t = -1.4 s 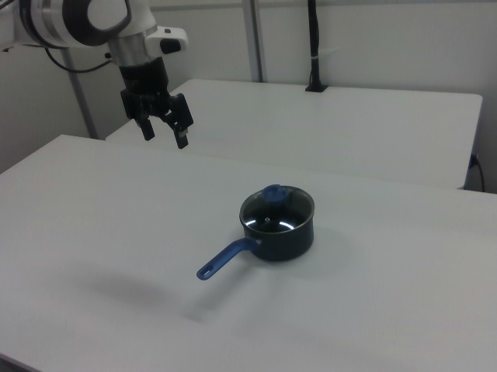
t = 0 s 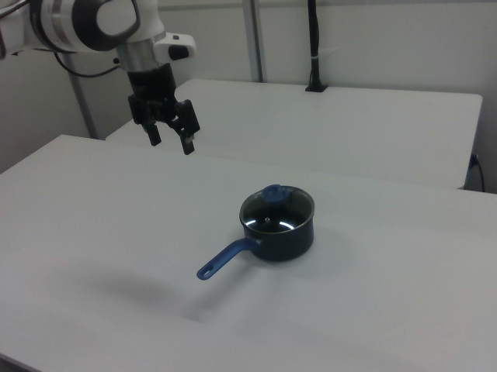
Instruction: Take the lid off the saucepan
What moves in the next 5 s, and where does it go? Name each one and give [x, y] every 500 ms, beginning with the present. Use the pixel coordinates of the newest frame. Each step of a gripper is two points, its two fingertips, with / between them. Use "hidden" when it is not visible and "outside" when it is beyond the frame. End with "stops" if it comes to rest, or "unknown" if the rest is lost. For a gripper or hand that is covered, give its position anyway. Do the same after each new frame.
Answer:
glass lid with blue knob: [276, 208] [276, 208] [276, 208] [277, 209] [257, 214] [209, 222] [160, 231] [157, 264] [159, 269] [162, 272] [162, 273]
gripper: [189, 152]/[159, 145] [249, 166]/[220, 158] [290, 195]/[266, 182] [293, 202]/[269, 189] [288, 204]/[272, 195] [250, 173]/[233, 165] [175, 215]/[158, 210] [169, 254]/[152, 249] [172, 255]/[149, 248] [171, 170]/[151, 163] [183, 149]/[162, 137]

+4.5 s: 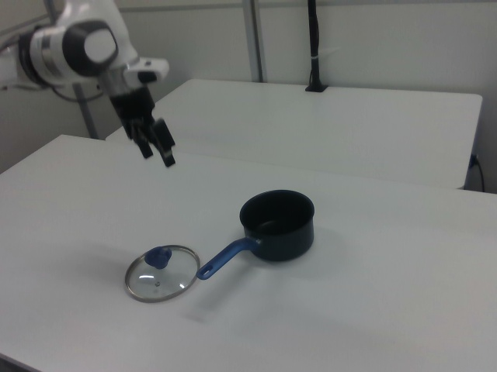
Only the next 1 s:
gripper: [171, 165]/[151, 157] [184, 147]/[162, 135] [195, 138]/[163, 130]

